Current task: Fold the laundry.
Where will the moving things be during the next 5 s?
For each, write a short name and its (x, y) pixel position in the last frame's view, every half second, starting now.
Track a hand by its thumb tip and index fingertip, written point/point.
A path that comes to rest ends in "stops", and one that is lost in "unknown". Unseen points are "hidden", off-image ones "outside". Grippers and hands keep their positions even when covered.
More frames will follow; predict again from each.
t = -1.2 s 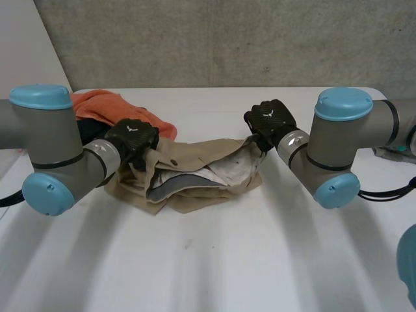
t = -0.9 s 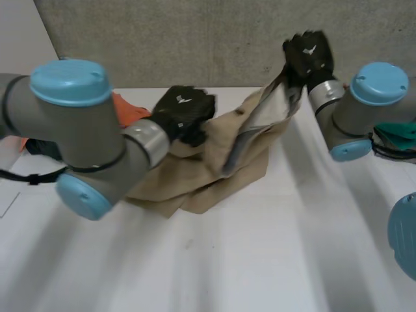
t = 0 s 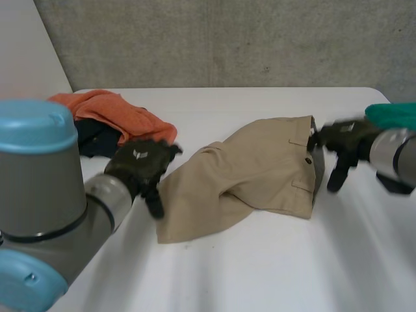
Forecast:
khaki shorts: (242, 174) (244, 172) (232, 154) (216, 98) (200, 66) (182, 138) (183, 152) (203, 169) (225, 109) (230, 101) (231, 159)
left robot hand: (159, 216)/(181, 152) (175, 228)/(189, 194) (156, 156)/(161, 140) outside outside (173, 169)/(181, 149) (169, 166)/(176, 147) (147, 173)/(151, 158) outside (151, 136)/(156, 123) (149, 184)/(169, 151)
right robot hand: (332, 190)/(310, 149) (316, 200)/(297, 173) (334, 150)/(325, 140) outside outside (290, 166)/(271, 120) (264, 165)/(245, 127) (304, 163)/(285, 143) (326, 69)/(316, 60) (311, 81)/(303, 68) (312, 180)/(295, 162)

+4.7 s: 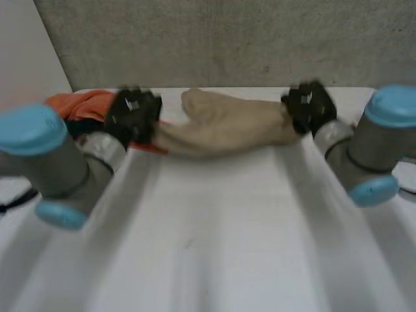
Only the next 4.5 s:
khaki shorts: (228, 125) (233, 182) (234, 204) (233, 201) (233, 200) (234, 199) (233, 199) stops
left robot hand: (151, 136)/(156, 123) (148, 215)/(177, 169) (163, 214)/(196, 171) (182, 170)/(205, 148) (183, 160)/(208, 131) (215, 170)/(243, 142) (209, 175)/(234, 157) (194, 161)/(209, 147) (153, 167)/(166, 143) (148, 260)/(166, 211)
right robot hand: (298, 130)/(288, 113) (321, 214)/(300, 195) (327, 245)/(302, 225) (323, 243)/(298, 222) (324, 239)/(299, 219) (326, 237)/(302, 216) (326, 238)/(302, 216) (326, 238)/(300, 217) (325, 235)/(301, 213) (317, 216)/(302, 198)

